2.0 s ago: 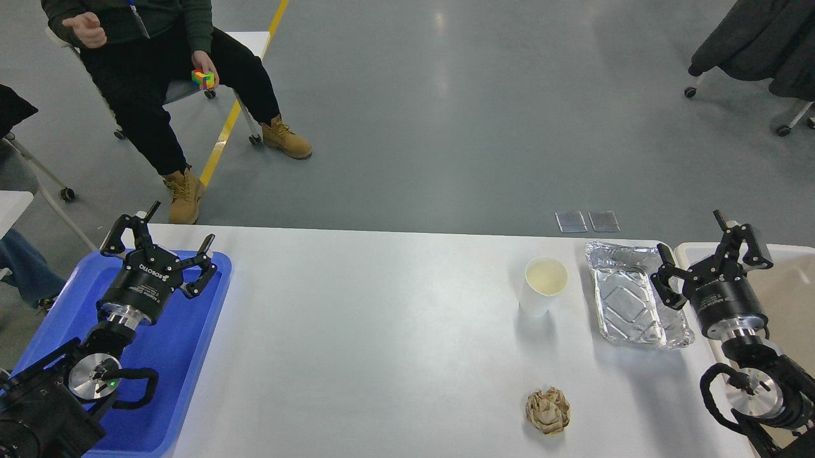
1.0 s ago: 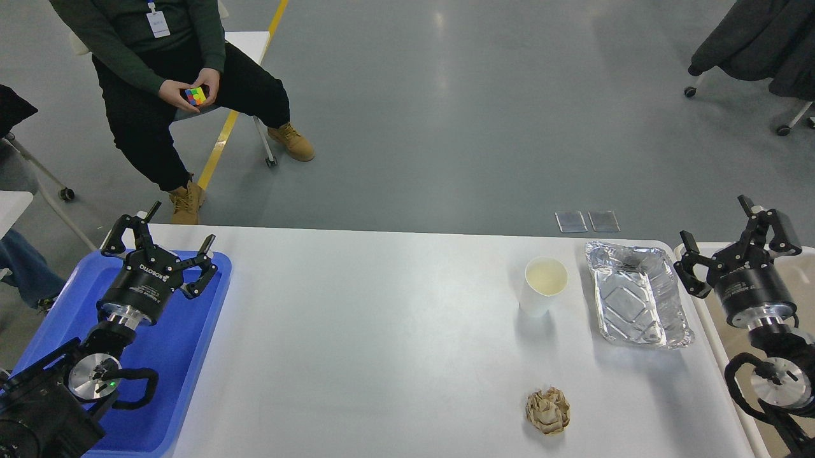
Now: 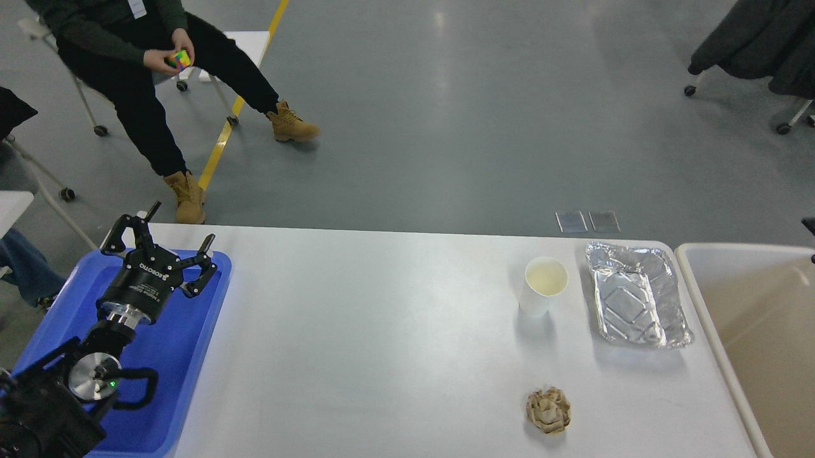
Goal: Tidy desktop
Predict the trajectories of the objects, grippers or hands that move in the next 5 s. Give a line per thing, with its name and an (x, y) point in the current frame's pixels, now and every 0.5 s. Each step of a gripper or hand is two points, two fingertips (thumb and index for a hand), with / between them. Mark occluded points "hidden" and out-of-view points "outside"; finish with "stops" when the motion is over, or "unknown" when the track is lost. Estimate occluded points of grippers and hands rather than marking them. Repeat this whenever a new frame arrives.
multicoloured puzzle cube: (180, 59) (170, 44) (167, 40) (180, 37) (210, 60) (239, 72) (232, 79) (206, 83) (208, 72) (213, 59) (220, 67)
hand on the left: (176, 52)/(178, 70) (162, 40)/(169, 58) (159, 37)/(166, 53) (172, 34)/(181, 51) (202, 56)/(212, 74) (232, 74)/(241, 86) (226, 79)/(235, 93) (205, 83)/(215, 97) (202, 73)/(214, 85) (204, 60)/(215, 71) (210, 62)/(220, 79)
hand on the right: (177, 50)/(189, 62) (165, 35)/(179, 48) (163, 31)/(176, 46) (177, 28)/(190, 46) (207, 50)/(221, 67) (238, 61)/(248, 79) (231, 67)/(241, 86) (208, 71)/(217, 89) (203, 59)/(218, 76) (206, 50)/(220, 65) (219, 56)/(232, 73)
robot's right gripper: outside outside outside (686, 196)/(736, 213) (619, 163)/(676, 167) (567, 168)/(625, 160) (559, 202)/(617, 199) (557, 219)/(614, 218) (548, 243)/(600, 244) (539, 263)/(587, 270) (537, 273)/(579, 284)

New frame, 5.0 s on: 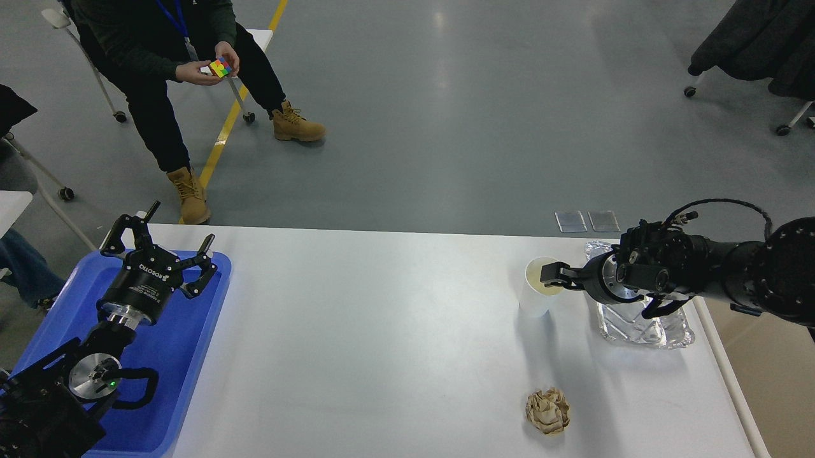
white paper cup: (542, 286) (543, 288) (544, 286) (535, 271) (555, 219) (599, 173) (670, 150) (748, 150) hidden hidden (811, 349)
multicoloured puzzle cube: (220, 67) (226, 72) (231, 75) (235, 76) (233, 78) (230, 76) stops
hand on the left: (210, 62)/(220, 79) (216, 71)/(228, 85) (220, 77)/(234, 88) (225, 70)/(235, 88) (220, 77)/(223, 92) (217, 71)/(226, 89) (215, 71)/(224, 90) (216, 71)/(223, 88) (221, 70)/(223, 85) (215, 71)/(224, 83) (215, 72)/(222, 89)
hand on the right: (219, 56)/(232, 73) (226, 60)/(238, 77) (232, 64)/(243, 83) (235, 66)/(246, 83) (229, 66)/(243, 84) (229, 65)/(240, 83) (225, 66)/(237, 82) (222, 65)/(236, 81) (229, 70)/(238, 85) (229, 63)/(238, 78) (223, 66)/(236, 84)
robot's right gripper: (537, 273)/(579, 284) (545, 275)/(564, 280) (547, 279)/(547, 279) (538, 263)/(538, 263) (558, 209)/(558, 209) (606, 157)/(606, 157) (630, 128)/(630, 128) (785, 139)/(785, 139) outside outside outside

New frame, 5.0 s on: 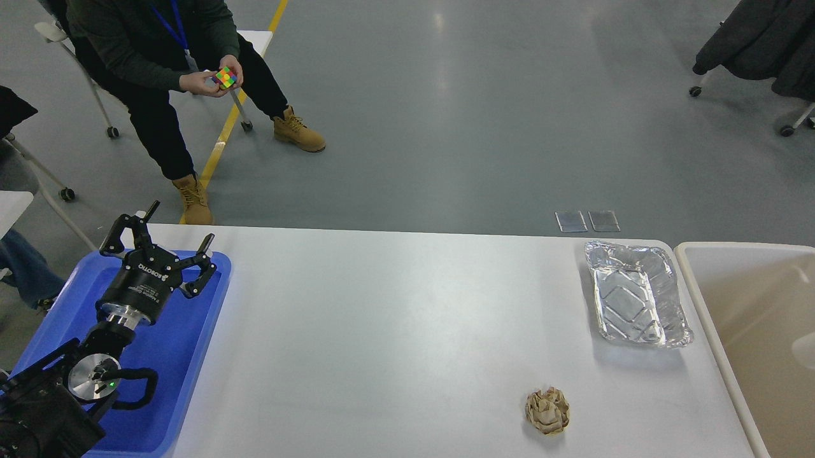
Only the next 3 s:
robot's right gripper: outside (805, 328)/outside outside outside (809, 125)/outside (680, 90)/(743, 102) (605, 172)/(666, 176)

